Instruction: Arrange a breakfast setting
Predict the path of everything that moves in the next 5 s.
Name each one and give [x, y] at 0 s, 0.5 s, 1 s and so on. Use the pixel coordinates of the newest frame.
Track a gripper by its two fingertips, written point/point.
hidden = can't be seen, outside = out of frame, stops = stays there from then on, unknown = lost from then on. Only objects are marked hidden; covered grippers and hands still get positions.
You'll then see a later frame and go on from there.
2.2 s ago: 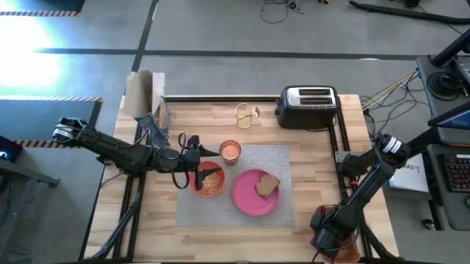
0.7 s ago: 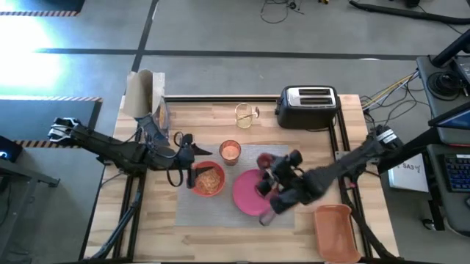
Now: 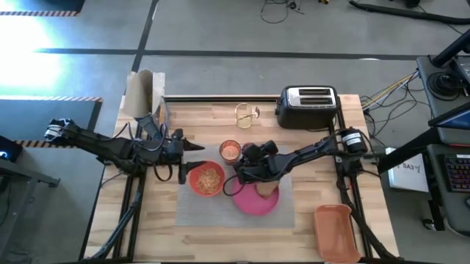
robot's left gripper: [205, 149]/[207, 161] [204, 149]/[206, 161] [204, 149]/[206, 161] [204, 149]/[206, 161] [204, 149]/[206, 161] [204, 149]/[206, 161] [204, 149]/[206, 161] [204, 150]/[206, 161] [204, 155]/[205, 165] [198, 145]/[199, 154] [202, 143]/[203, 152]
robot's right gripper: [244, 151]/[253, 145] [244, 154]/[253, 147] [245, 159]/[254, 152] [247, 159]/[256, 151] [247, 163]/[257, 154] [244, 163]/[255, 152] [250, 161]/[260, 148] [247, 159]/[257, 147] [247, 164]/[257, 152] [251, 154]/[261, 144] [257, 151]/[264, 138]

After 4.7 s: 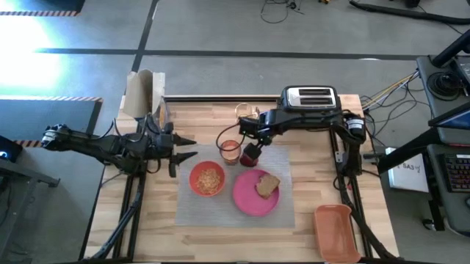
robot's right gripper: [255, 150]/[265, 138] [258, 153]/[265, 140] [258, 136]/[265, 121] [253, 123]/[257, 107] [250, 112]/[254, 96] [250, 110]/[252, 94] [252, 116]/[250, 102] [256, 117]/[252, 103] [256, 116]/[253, 106] [253, 113]/[252, 107] [256, 116]/[255, 109]

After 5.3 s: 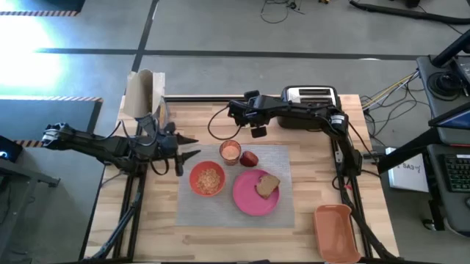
metal spoon: hidden hidden hidden hidden hidden hidden hidden hidden [231, 134] [221, 144] [215, 148]
robot's left gripper: [199, 141]/[201, 149] [193, 139]/[196, 147] [192, 137]/[194, 146] [192, 137]/[194, 146] [192, 137]/[194, 146] [192, 137]/[194, 145] [192, 137]/[194, 145] [196, 139]/[198, 147] [204, 143]/[205, 152] [207, 143]/[208, 152] [209, 143]/[211, 152]
robot's right gripper: [256, 116]/[255, 109] [256, 118]/[254, 111] [256, 113]/[254, 109] [254, 111]/[254, 110] [256, 110]/[255, 110] [257, 108]/[257, 108] [263, 111]/[263, 111] [265, 107]/[265, 107] [247, 125]/[247, 125] [231, 138]/[231, 138] [226, 141]/[226, 141]

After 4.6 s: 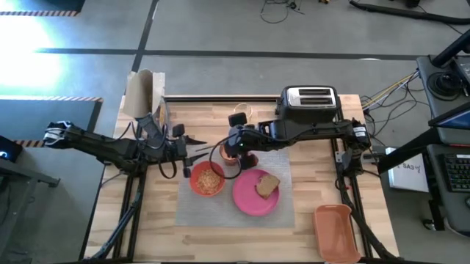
metal spoon: [218, 146] [214, 148] [214, 148] [214, 149] [213, 148] [208, 145] [204, 142] [197, 146] [188, 155] [182, 162] [186, 167]
robot's left gripper: [207, 143]/[209, 152] [209, 143]/[211, 152] [211, 147]/[211, 150] [214, 150]/[214, 151] [213, 151]/[213, 151] [213, 150]/[213, 150] [201, 144]/[201, 144] [185, 150]/[185, 150] [174, 164]/[174, 164] [172, 172]/[173, 173] [169, 171]/[169, 171]
robot's right gripper: [230, 139]/[230, 139] [225, 143]/[225, 143] [224, 143]/[224, 143] [225, 144]/[225, 144] [224, 146]/[224, 141] [235, 127]/[235, 120] [268, 118]/[271, 112] [289, 110]/[293, 105] [290, 109]/[293, 105] [288, 109]/[290, 105] [286, 109]/[289, 105]

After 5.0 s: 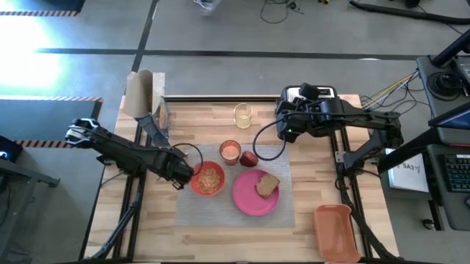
robot's left gripper: [169, 171]/[169, 171] [172, 174]/[172, 175] [175, 174]/[175, 174] [175, 175]/[176, 176] [178, 178]/[181, 181] [168, 177]/[170, 179] [167, 178]/[170, 181] [164, 182]/[167, 184] [169, 186]/[172, 188] stops

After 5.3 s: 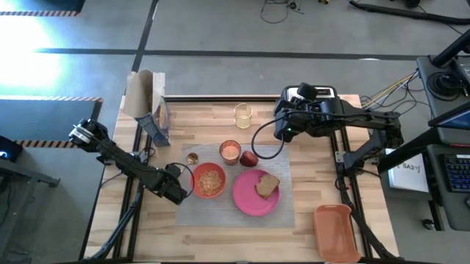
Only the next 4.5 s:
robot's left gripper: [171, 186]/[172, 187] [180, 192]/[180, 192] [184, 192]/[184, 192] [186, 196]/[187, 196] [190, 189]/[191, 189] [191, 174]/[192, 175] [199, 168]/[199, 170] [190, 153]/[190, 155] [183, 152]/[184, 153] [182, 153]/[182, 154]

